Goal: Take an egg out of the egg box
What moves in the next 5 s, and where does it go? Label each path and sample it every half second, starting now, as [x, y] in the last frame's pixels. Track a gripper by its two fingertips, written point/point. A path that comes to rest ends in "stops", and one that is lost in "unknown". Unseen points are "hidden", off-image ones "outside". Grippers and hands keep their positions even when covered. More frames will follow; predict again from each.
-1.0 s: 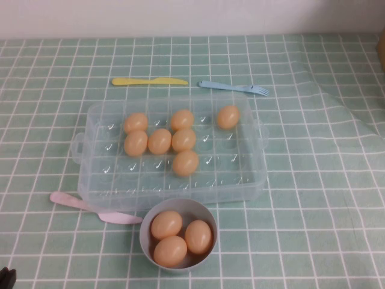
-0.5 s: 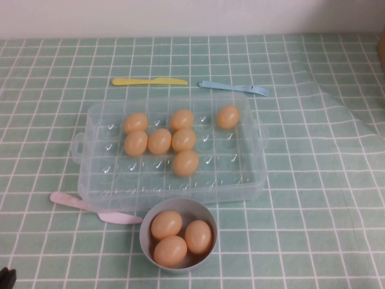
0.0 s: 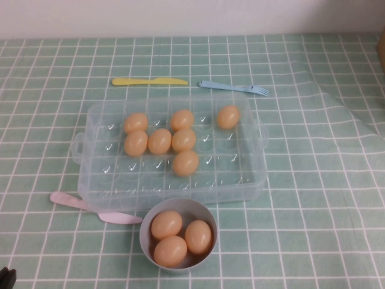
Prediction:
brown egg: [185, 163] [185, 163] [185, 163] [185, 163] [185, 163] [185, 163] [185, 163] [185, 163] [185, 163] [184, 156] [189, 153]
robot's right gripper: outside outside outside [346, 200]/[346, 200] [224, 170]/[224, 170] [171, 159]/[202, 155] [172, 159]/[204, 155] [169, 161]/[200, 157] [170, 166]/[198, 162] [170, 159]/[193, 156] [166, 139]/[192, 130]

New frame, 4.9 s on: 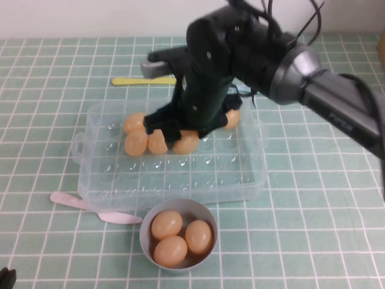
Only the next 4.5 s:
brown egg: [186, 141] [203, 204] [196, 216] [189, 217] [190, 212] stops
robot's right gripper: [171, 142]/[196, 135] [188, 204]/[214, 192] [180, 216]/[206, 206] [175, 218]/[202, 208] [169, 206]/[199, 193] [246, 244]/[247, 243] outside outside outside outside

